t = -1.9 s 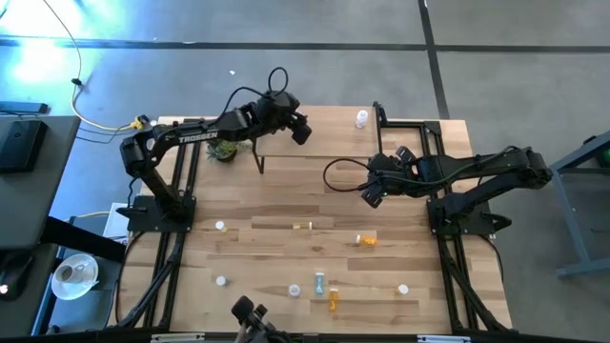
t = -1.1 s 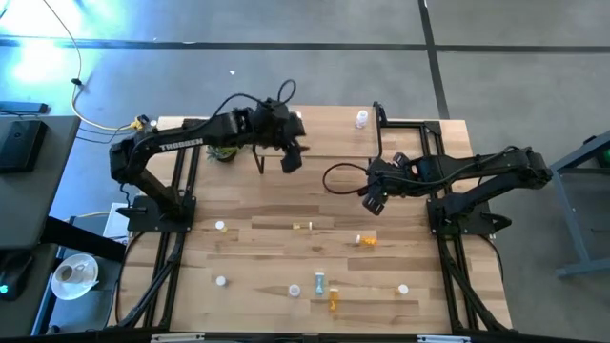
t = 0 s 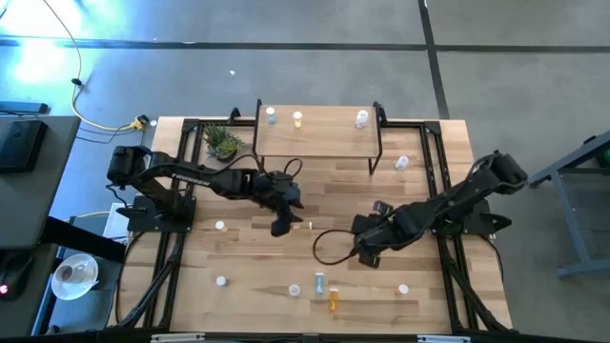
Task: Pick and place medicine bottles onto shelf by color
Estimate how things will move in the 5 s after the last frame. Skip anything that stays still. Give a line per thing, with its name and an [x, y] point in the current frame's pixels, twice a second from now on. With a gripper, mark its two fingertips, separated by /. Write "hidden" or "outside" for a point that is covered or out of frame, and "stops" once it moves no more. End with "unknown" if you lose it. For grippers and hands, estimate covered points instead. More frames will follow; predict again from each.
orange bottle with white cap: hidden hidden hidden hidden hidden hidden hidden [342, 209] [341, 189] [336, 160] [324, 149]
robot's left gripper: [303, 209]/[303, 220] [292, 218]/[290, 231] [275, 236]/[270, 251] [272, 240]/[267, 255] [272, 238]/[267, 253] [272, 235]/[268, 250] [274, 226]/[271, 241] [275, 210]/[273, 225] [278, 190]/[278, 204] [281, 175]/[282, 190] [290, 167]/[292, 182]
robot's right gripper: [361, 242]/[364, 231] [355, 249]/[358, 238] [354, 247]/[358, 237] [358, 243]/[362, 233] [359, 244]/[363, 236] [360, 242]/[361, 237] [346, 243]/[348, 238] [335, 221]/[337, 215] [336, 188]/[339, 183] [330, 156]/[333, 151] [316, 150]/[319, 144]

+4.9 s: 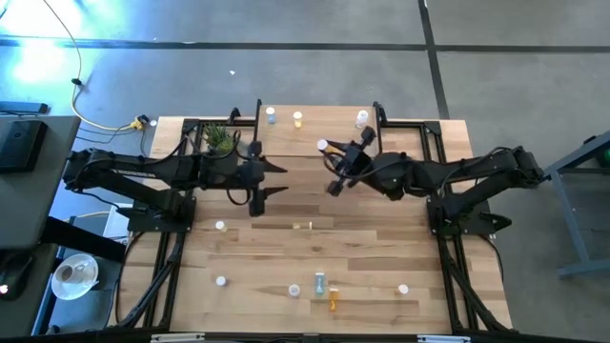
orange bottle with white cap: [326, 148] [314, 152] [313, 148] [313, 147] [313, 147] [313, 149] [312, 144] [312, 144] [317, 154] stops
robot's left gripper: [288, 170]/[289, 185] [304, 156]/[305, 171] [314, 143]/[317, 157] [316, 145]/[317, 160] [316, 147]/[317, 155] [317, 148]/[317, 155] [315, 141]/[316, 147] [311, 145]/[312, 151] [318, 153]/[319, 159] stops
robot's right gripper: [319, 148]/[323, 143] [311, 154]/[313, 148] [311, 150]/[313, 144] [311, 149]/[313, 143] [311, 151]/[313, 144] [311, 152]/[313, 146] [316, 157]/[321, 145] [327, 146]/[331, 133] [320, 145]/[323, 133] [320, 155]/[323, 144] [320, 154]/[322, 146]

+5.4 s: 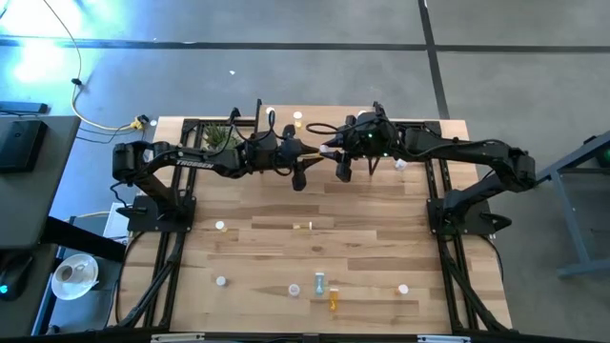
orange bottle with white cap: [320, 152] [323, 148] [325, 145] [335, 115] [337, 100] [330, 110] [328, 119] stops
robot's left gripper: [322, 152]/[323, 158] [321, 150]/[324, 159] [317, 143]/[321, 157] [299, 142]/[302, 156] [301, 165]/[300, 179] [295, 172]/[295, 184] stops
robot's right gripper: [320, 153]/[322, 147] [321, 154]/[322, 148] [323, 145]/[325, 139] [331, 113]/[335, 107] [338, 99]/[342, 94] [325, 111]/[328, 105] [325, 121]/[327, 116] [326, 121]/[329, 116] [327, 121]/[332, 114] [331, 121]/[336, 113] [338, 129]/[342, 121]

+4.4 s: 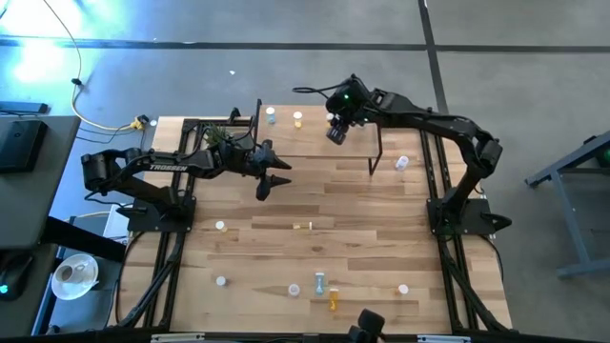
robot's right gripper: [330, 121]/[334, 113] [336, 127]/[340, 118] [360, 125]/[366, 117] [388, 122]/[398, 118] [398, 130]/[408, 127] [406, 138]/[415, 137] [405, 143]/[414, 143] [404, 149]/[414, 149] [404, 157]/[414, 158] [401, 157]/[411, 157] [396, 161]/[405, 161]

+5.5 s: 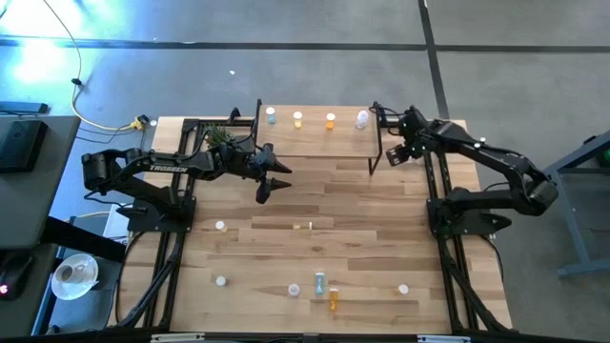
white medicine bottle: [411, 156] [411, 153] [408, 154] [408, 155] [409, 157] hidden hidden hidden [411, 142] hidden hidden
robot's right gripper: [399, 154]/[408, 150] [404, 151]/[414, 149] [402, 148]/[413, 148] [402, 147]/[413, 148] [404, 153]/[414, 153] [408, 157]/[418, 158] [405, 156]/[415, 156] [400, 147]/[410, 148] [400, 135]/[409, 136] [402, 133]/[412, 135] [401, 143]/[410, 144]

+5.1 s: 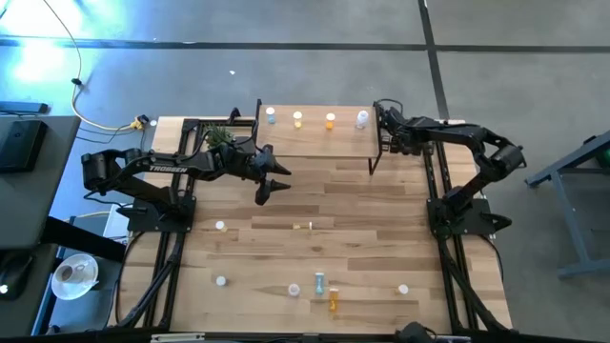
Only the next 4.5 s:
robot's right gripper: [397, 150]/[407, 151] [396, 136]/[405, 138] [402, 130]/[411, 133] [403, 139]/[413, 140] [404, 139]/[413, 140] [404, 142]/[414, 144] [406, 146]/[416, 149] [413, 140]/[422, 144] [410, 139]/[419, 144] [409, 137]/[417, 142]

